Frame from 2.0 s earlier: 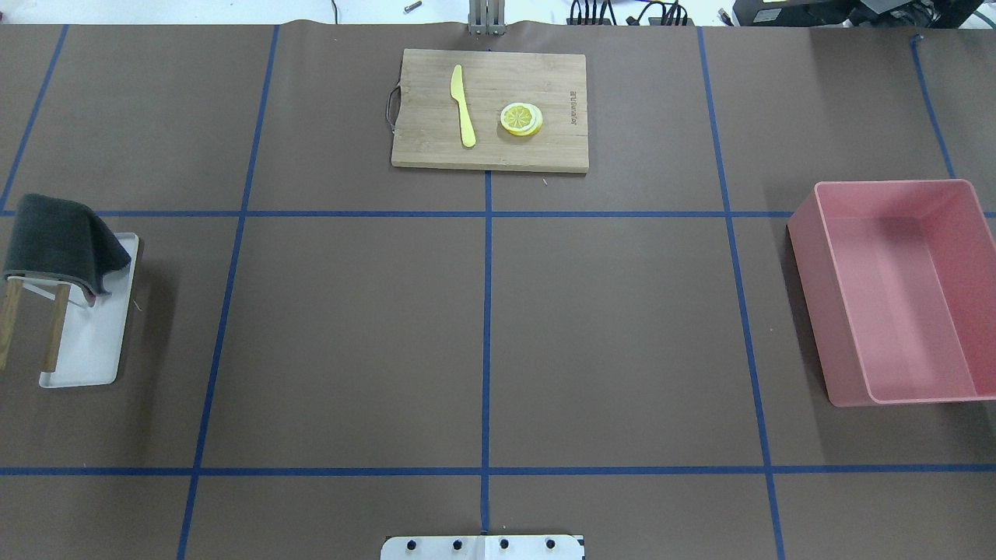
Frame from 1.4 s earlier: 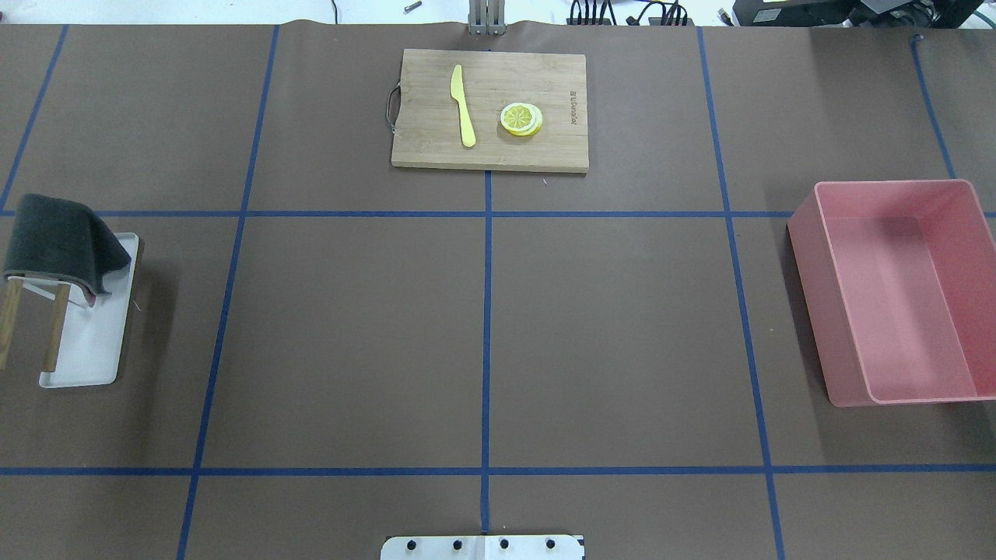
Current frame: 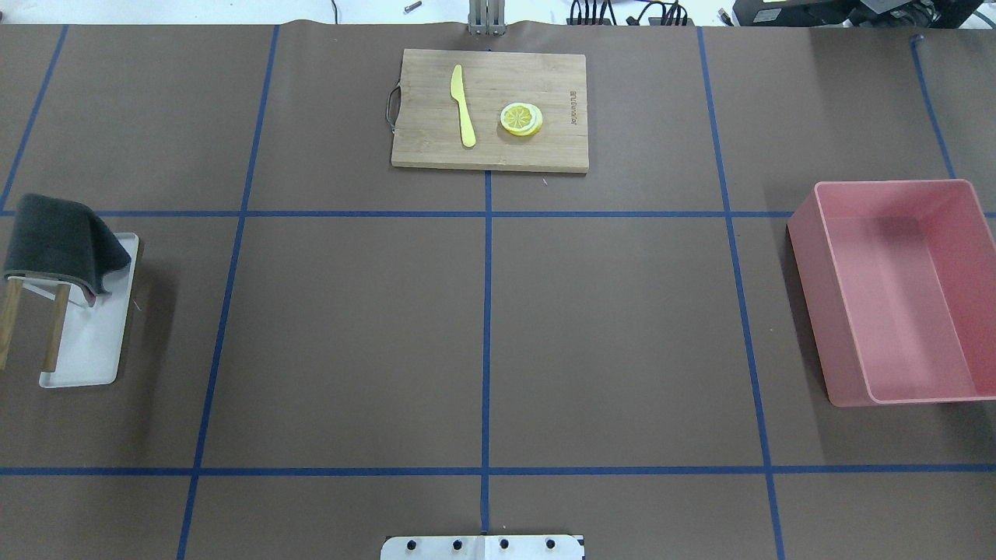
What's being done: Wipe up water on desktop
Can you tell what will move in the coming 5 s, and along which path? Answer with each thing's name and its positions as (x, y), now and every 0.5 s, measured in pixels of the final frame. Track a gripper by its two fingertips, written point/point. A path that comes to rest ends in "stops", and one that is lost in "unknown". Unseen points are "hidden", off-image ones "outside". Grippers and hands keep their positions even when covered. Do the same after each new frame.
robot's left gripper: outside outside outside outside outside outside outside outside outside/(1, 183) outside/(35, 198) (16, 224)/(43, 211)

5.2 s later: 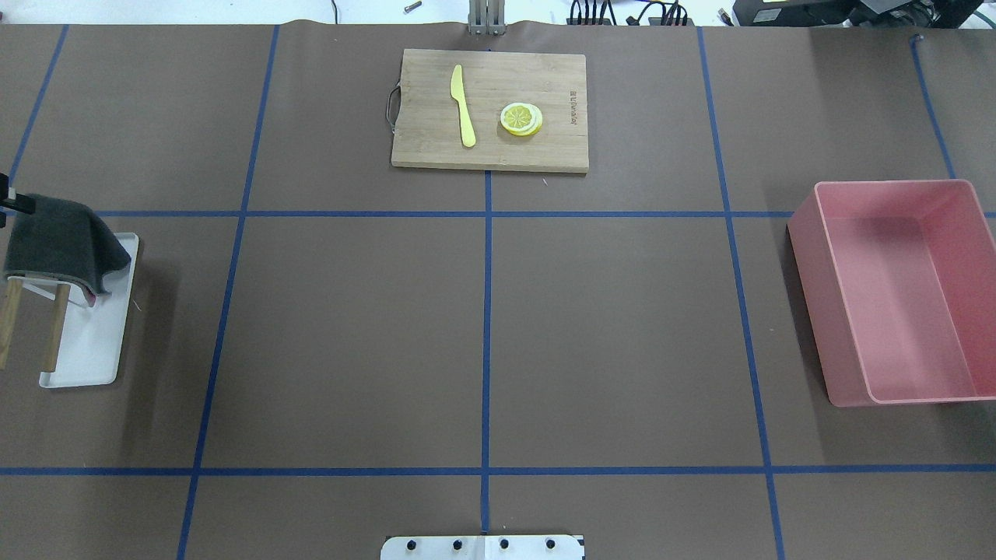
dark grey cloth: (65, 244) (65, 244) (65, 244) (65, 244) (65, 244) (66, 244) (68, 244) (66, 247) (81, 218) (101, 183) (121, 148)
robot's left gripper: (17, 225)/(43, 212) (19, 227)/(41, 216) (20, 227)/(41, 216) (23, 226)/(42, 217) (24, 225)/(43, 216) (27, 224)/(44, 216) (37, 220)/(38, 220) (45, 223)/(46, 223) (35, 213)/(36, 213) (50, 172)/(51, 172) (85, 112)/(85, 111)

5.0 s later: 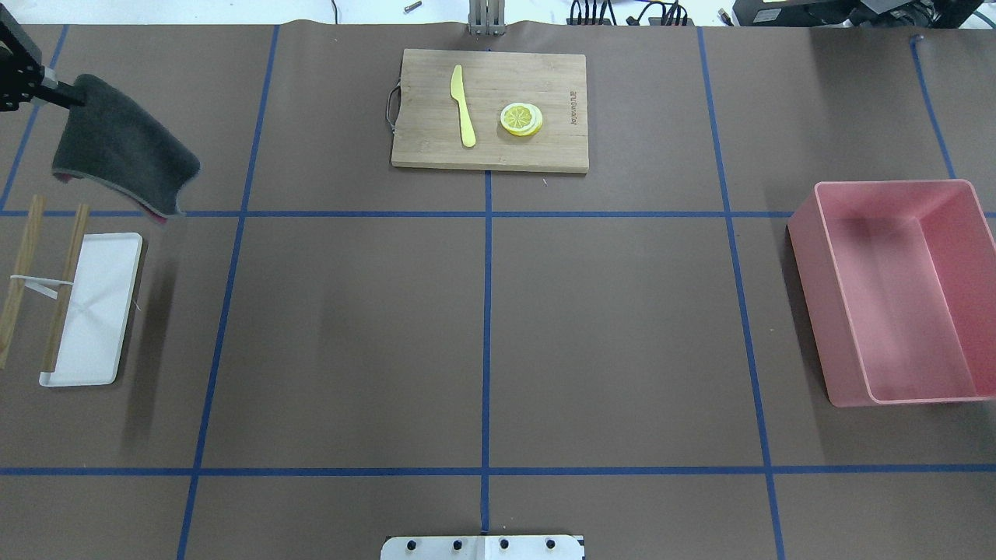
dark grey cloth: (121, 146) (230, 129) (313, 115) (353, 113) (387, 123) (439, 137) (486, 147) (507, 152) (507, 156) (508, 161) (512, 172)
robot's left gripper: (87, 109)/(88, 108) (185, 85)/(186, 84) (288, 74)/(289, 72) (335, 76)/(336, 75) (361, 82)/(361, 80) (420, 97)/(421, 95) (475, 105)/(476, 103) (490, 112)/(491, 110) (492, 114)/(493, 113) (492, 119)/(493, 117) (491, 125)/(494, 117)
robot's right gripper: outside (938, 122)/(987, 119) (839, 121)/(879, 112) (684, 131)/(720, 112) (563, 183)/(600, 159) (529, 200)/(570, 173) (513, 209)/(562, 176) (503, 208)/(548, 177) (506, 206)/(544, 180) (518, 196)/(527, 190) (526, 194)/(527, 193)

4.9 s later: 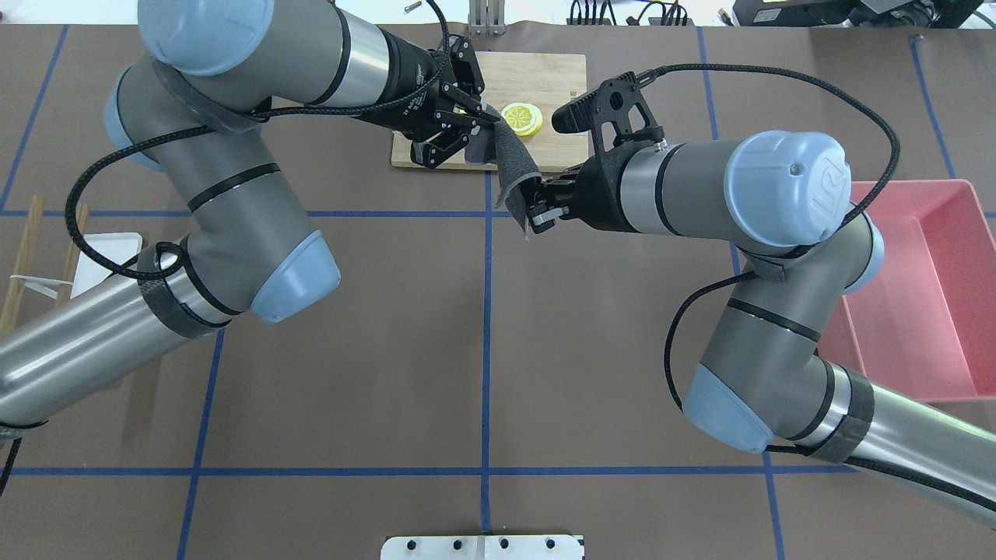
dark grey cloth: (509, 163) (522, 200) (555, 188) (617, 183) (679, 177) (689, 194) (697, 228) (689, 264) (662, 303) (615, 363) (570, 395)
robot's left gripper: (492, 122)/(493, 119) (480, 146)/(497, 93) (426, 162)/(456, 91) (318, 141)/(371, 99) (199, 101)/(264, 89) (72, 69)/(141, 59) outside/(9, 94) outside outside outside outside
robot's right gripper: (524, 194)/(526, 193) (528, 194)/(529, 193) (561, 180)/(562, 179) (624, 174)/(626, 173) (689, 167)/(690, 167) (710, 182)/(711, 181) (720, 217)/(722, 216) (705, 268)/(706, 267) (663, 317)/(664, 316) (614, 371)/(615, 370) (573, 403)/(574, 403)

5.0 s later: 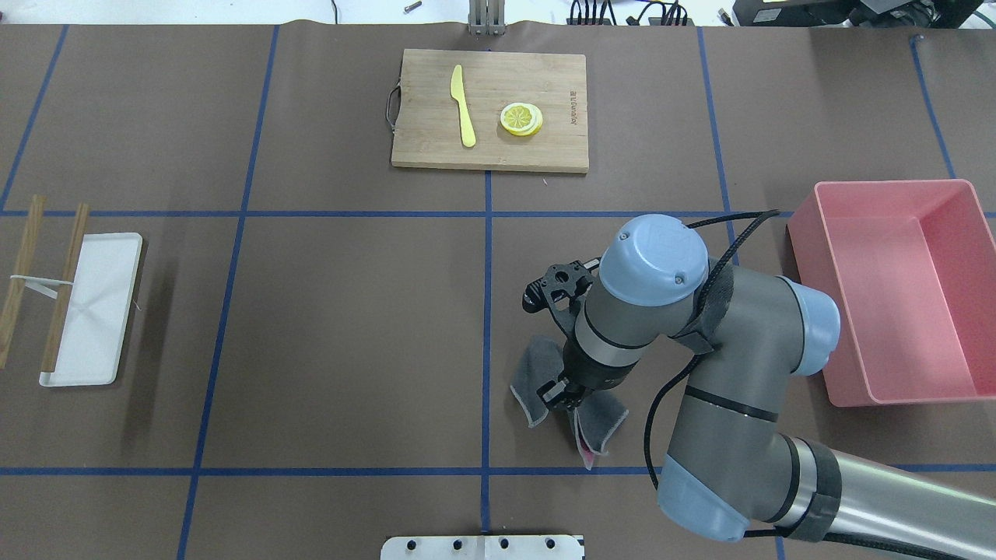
dark grey cloth: (568, 397) (559, 378) (573, 337) (615, 286) (654, 259) (659, 257) (624, 317) (586, 376) (594, 354) (627, 299) (687, 239)
robot's right gripper: (572, 403)/(573, 402) (568, 375)/(569, 375) (597, 323)/(599, 323) (649, 278)/(650, 278) (700, 246)/(701, 246) (691, 255)/(692, 254) (636, 316)/(637, 316) (586, 384)/(587, 383) (609, 349)/(610, 349) (663, 291)/(664, 290) (718, 235)/(719, 235)

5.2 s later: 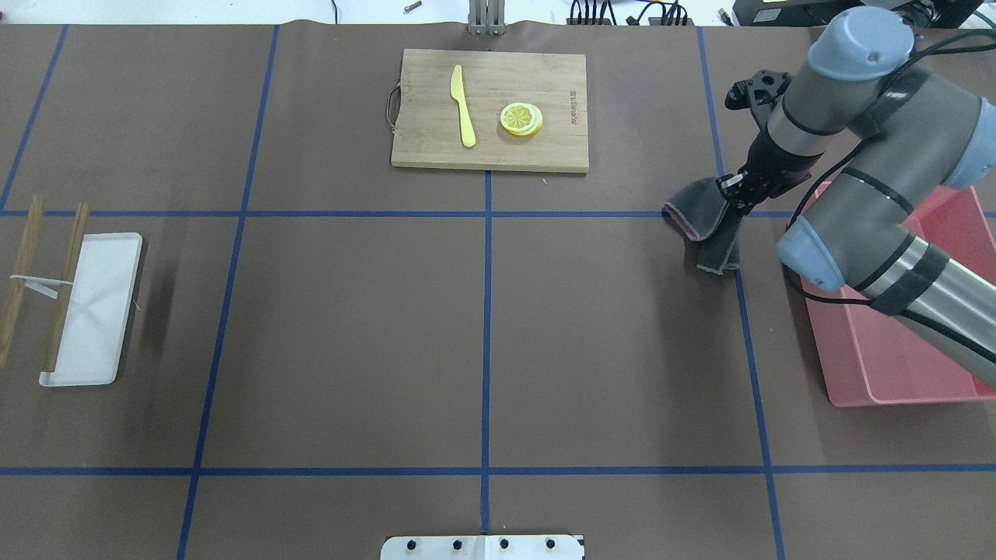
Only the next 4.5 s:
dark grey cloth: (707, 219) (743, 175) (806, 162) (846, 176) (857, 230) (861, 246) stops
robot's right gripper: (736, 214)/(738, 214) (765, 162)/(766, 162) (815, 123)/(816, 123) (917, 177)/(919, 177) (935, 201)/(955, 199) (965, 182)/outside outside outside outside outside

